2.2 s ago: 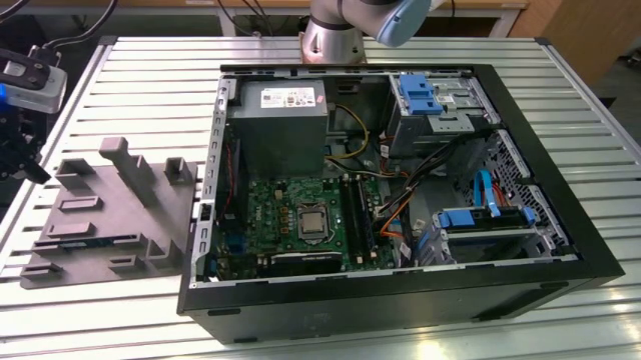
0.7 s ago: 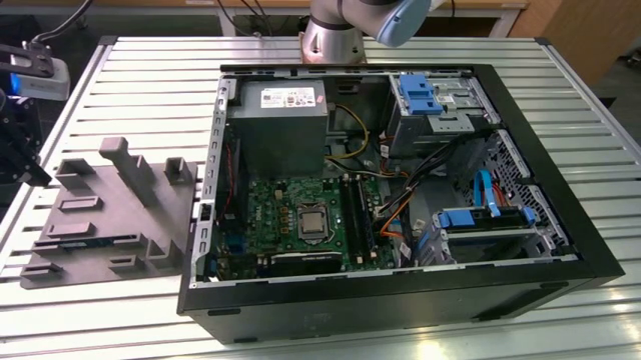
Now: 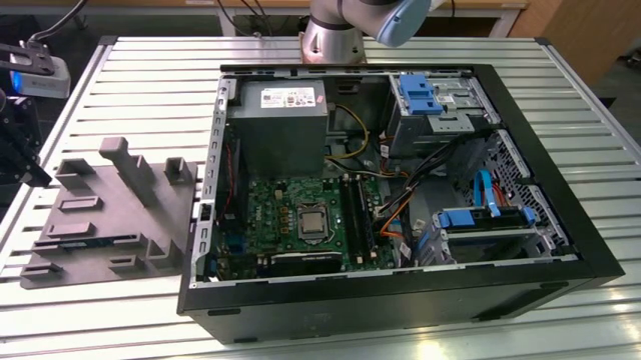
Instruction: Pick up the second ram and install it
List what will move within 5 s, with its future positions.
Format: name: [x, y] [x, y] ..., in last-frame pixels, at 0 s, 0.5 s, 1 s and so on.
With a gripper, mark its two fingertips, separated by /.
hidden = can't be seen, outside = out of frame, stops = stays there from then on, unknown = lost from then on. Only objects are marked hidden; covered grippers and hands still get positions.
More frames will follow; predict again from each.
gripper: [42, 188]/[42, 189] [42, 189]/[42, 190] [41, 193]/[41, 194] [42, 198]/[42, 198] [43, 203]/[43, 203] [44, 207]/[44, 208] [46, 211]/[46, 211] [49, 214]/[49, 214] [53, 217]/[53, 218] [55, 222]/[54, 222] [57, 225]/[56, 226]

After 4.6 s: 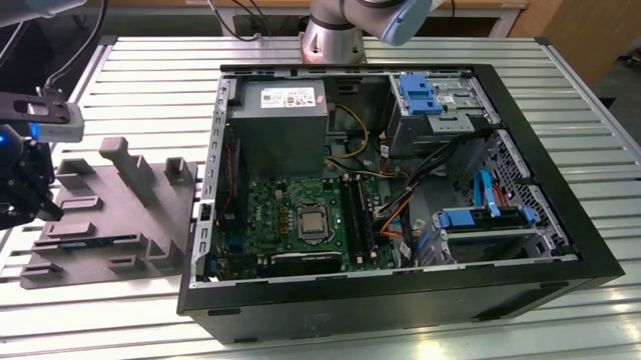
gripper: [55, 222]/[55, 223] [57, 226]/[57, 226] [60, 229]/[59, 229] [63, 231]/[63, 231] [67, 233]/[67, 233] [69, 236]/[69, 236] [71, 238]/[71, 238] [73, 239]/[73, 240] stops

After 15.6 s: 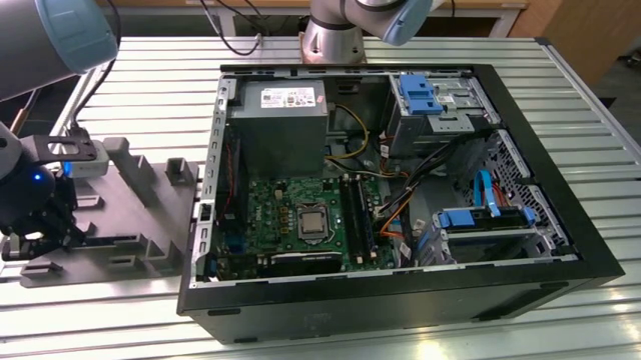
RAM stick: [86, 243] [86, 242] [85, 241] [84, 240] [83, 239] [82, 238] [80, 236] [79, 235] [78, 233] stops
gripper: [78, 244]/[78, 245] [78, 244]/[78, 245] [77, 243]/[76, 244] [75, 242]/[75, 243] [74, 241]/[73, 242] [72, 240]/[72, 240] [71, 238]/[70, 239] [69, 236]/[69, 237] [67, 235]/[67, 236] [66, 233]/[65, 234] [64, 231]/[63, 232]

